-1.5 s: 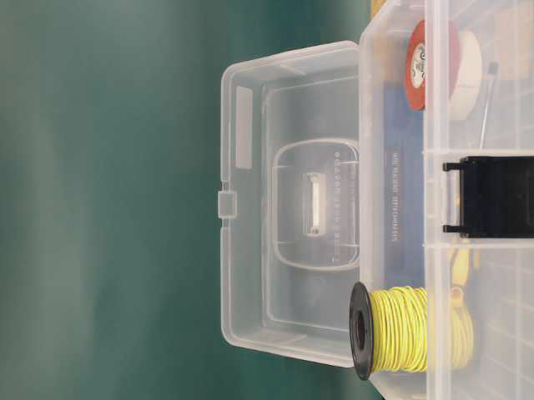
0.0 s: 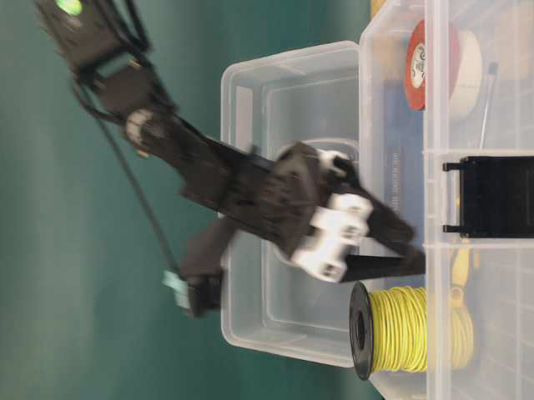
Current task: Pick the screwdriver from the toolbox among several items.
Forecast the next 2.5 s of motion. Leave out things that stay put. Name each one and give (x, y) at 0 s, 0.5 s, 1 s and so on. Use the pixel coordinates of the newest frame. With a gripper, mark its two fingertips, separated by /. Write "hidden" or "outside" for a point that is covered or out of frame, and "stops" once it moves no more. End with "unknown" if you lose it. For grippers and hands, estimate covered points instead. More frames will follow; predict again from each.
yellow and black screwdriver: (470, 195) (473, 191) (367, 171) (322, 177) (532, 233) hidden
black robot gripper: (432, 267)/(415, 233) (470, 242)/(458, 222) (370, 221)/(367, 206) (279, 223)/(282, 208) outside outside

